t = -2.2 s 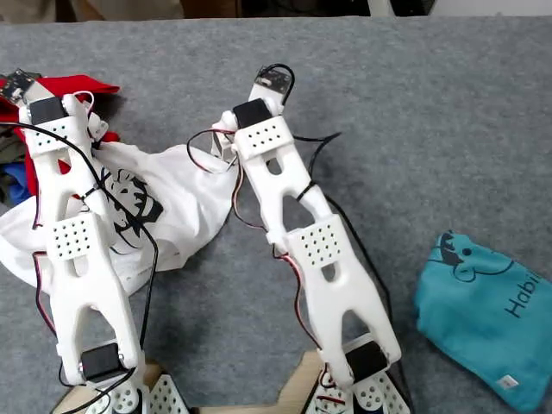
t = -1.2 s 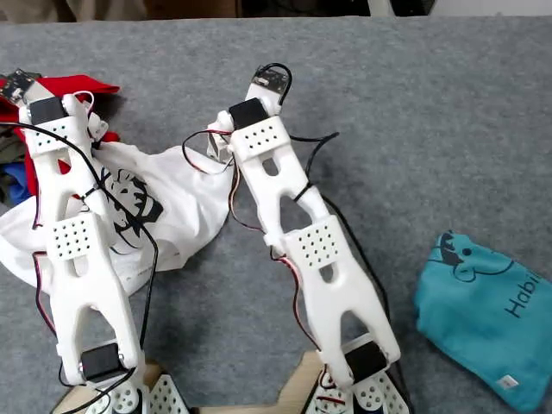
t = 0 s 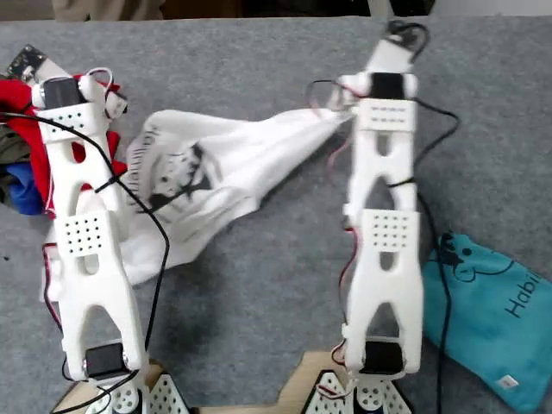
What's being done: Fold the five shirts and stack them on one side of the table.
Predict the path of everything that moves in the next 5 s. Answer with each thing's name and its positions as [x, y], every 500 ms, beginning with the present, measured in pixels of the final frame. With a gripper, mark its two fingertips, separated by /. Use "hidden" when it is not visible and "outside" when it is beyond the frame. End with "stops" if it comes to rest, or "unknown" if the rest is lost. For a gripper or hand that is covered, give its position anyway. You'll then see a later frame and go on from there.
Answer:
white printed T-shirt: [168, 190] [207, 184] [246, 177] [278, 173] [280, 174] [279, 172] [277, 180] [276, 196] [272, 204] stops
left gripper: [100, 147]/[110, 141] [142, 145]/[155, 140] [183, 144]/[200, 139] [218, 145]/[236, 140] [223, 154]/[236, 150] [223, 153]/[234, 149] [220, 169]/[232, 165] [218, 200]/[230, 197] [223, 210]/[239, 207] [207, 185]/[228, 179] [199, 168]/[219, 162]
right gripper: [359, 115]/[352, 111] [391, 115]/[385, 111] [424, 115]/[417, 111] [450, 115]/[443, 110] [448, 115]/[441, 110] [448, 115]/[441, 110] [446, 113]/[439, 107] [443, 109]/[436, 104] stops

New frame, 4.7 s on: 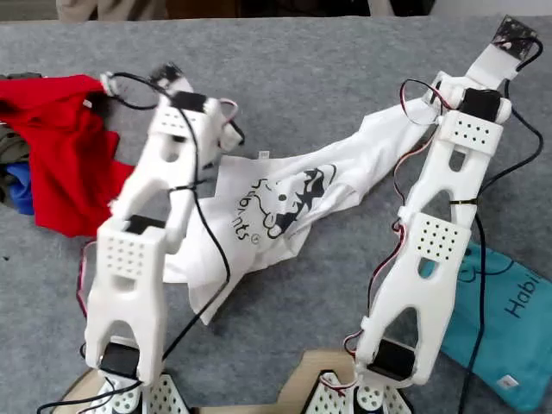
white printed T-shirt: [269, 204] [269, 204] [269, 204] [260, 195] [231, 154] [242, 175] [286, 248] [295, 279] [281, 233] [264, 171] [273, 202]
left gripper: [193, 169]/[217, 162] [203, 167]/[221, 161] [213, 165]/[224, 161] [192, 124]/[200, 120] [104, 48]/[113, 44] [38, 69]/[49, 67] [8, 157]/[20, 161] [2, 212]/[16, 213] [2, 175]/[13, 178] [0, 117]/[9, 123] [0, 161]/[5, 168]
right gripper: [443, 108]/[436, 103] [442, 109]/[435, 103] [440, 109]/[433, 104] [421, 103]/[413, 99] [412, 43]/[402, 41] [460, 63]/[451, 64] [536, 157]/[532, 162] outside outside [467, 1]/[452, 0] [509, 68]/[500, 72]

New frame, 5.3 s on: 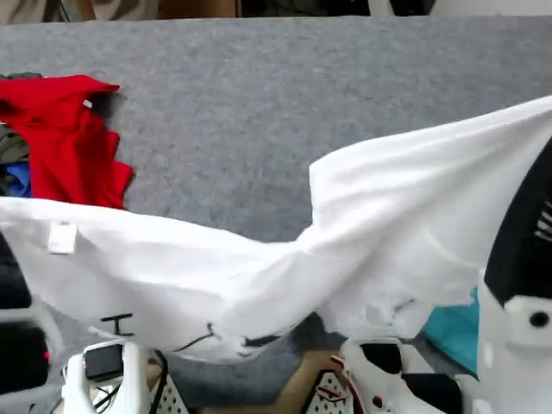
white printed T-shirt: [289, 257] [246, 185] [225, 139] [227, 135] [229, 141] [232, 157] [236, 176] [239, 192] stops
left gripper: [0, 228]/[3, 235] [11, 110]/[22, 115] [49, 45]/[57, 44] [64, 32]/[73, 31] [68, 45]/[77, 43] [81, 93]/[90, 90] [97, 150]/[105, 146] [110, 200]/[117, 195] [101, 210]/[114, 203] [92, 220]/[111, 211] [75, 194]/[100, 180]
right gripper: [550, 135]/[549, 143] [434, 1]/[422, 0] [388, 4]/[378, 2] [381, 6]/[372, 4] [374, 13]/[365, 11] [369, 70]/[361, 69] [365, 139]/[357, 138] [362, 209]/[354, 210] [363, 233]/[354, 235] [365, 257]/[353, 261] [364, 213]/[341, 219]

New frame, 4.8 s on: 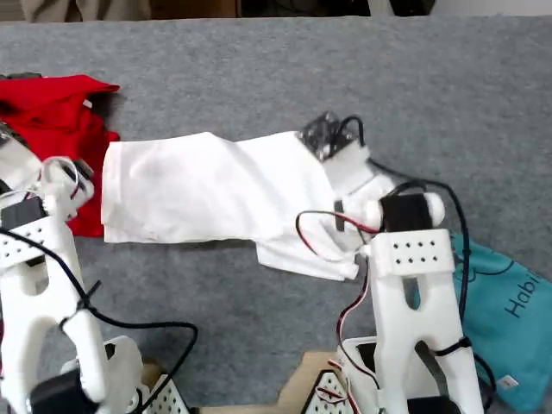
left gripper: [57, 204]/[83, 191] [103, 179]/[127, 164] [103, 181]/[120, 172] [100, 182]/[119, 171] [97, 182]/[118, 170] [93, 183]/[116, 169] [103, 204]/[123, 191] [104, 209]/[124, 195] [104, 209]/[124, 195] [104, 206]/[125, 192] [105, 186]/[128, 171]
right gripper: [372, 246]/[349, 253] [353, 164]/[329, 168] [337, 159]/[317, 158] [332, 162]/[311, 162] [327, 166]/[305, 165] [323, 169]/[299, 169] [309, 199]/[281, 207] [302, 224]/[276, 238] [298, 227]/[277, 238] [315, 214]/[296, 223] [339, 171]/[319, 177]

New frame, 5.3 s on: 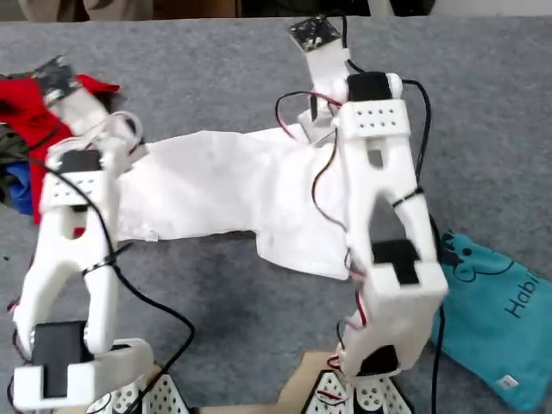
left gripper: [105, 174]/[130, 159] [103, 178]/[124, 166] [102, 182]/[118, 173] [95, 158]/[110, 149] [100, 154]/[116, 145] [83, 145]/[101, 135] [66, 136]/[86, 125] [58, 147]/[79, 136] [65, 187]/[86, 177] [75, 197]/[94, 185] [77, 198]/[96, 187]
right gripper: [354, 145]/[334, 149] [352, 145]/[335, 147] [350, 146]/[336, 144] [352, 139]/[338, 138] [355, 146]/[340, 145] [340, 151]/[327, 156] [325, 157]/[314, 167] [318, 186]/[308, 199] [323, 248]/[314, 263] [321, 251]/[312, 266] [307, 261]/[300, 275]

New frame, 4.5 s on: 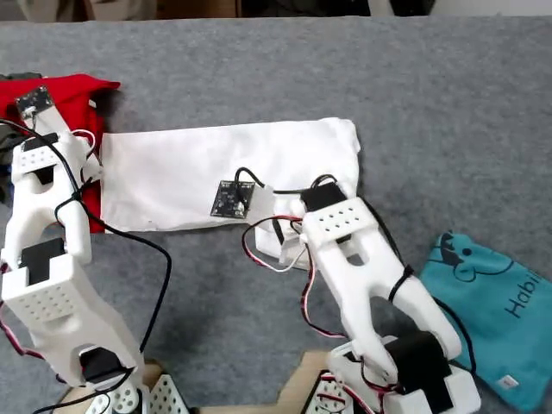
white printed T-shirt: [237, 184] [237, 184] [237, 184] [237, 184] [237, 185] [237, 185] [229, 175] stops
right gripper: [321, 251]/[312, 266] [307, 261]/[300, 275] [314, 257]/[306, 271] [307, 251]/[298, 265] [297, 252]/[289, 260] [299, 246]/[292, 251] [298, 191]/[292, 193] [294, 146]/[290, 152] [293, 142]/[286, 155] [306, 145]/[298, 159] [315, 142]/[306, 156]

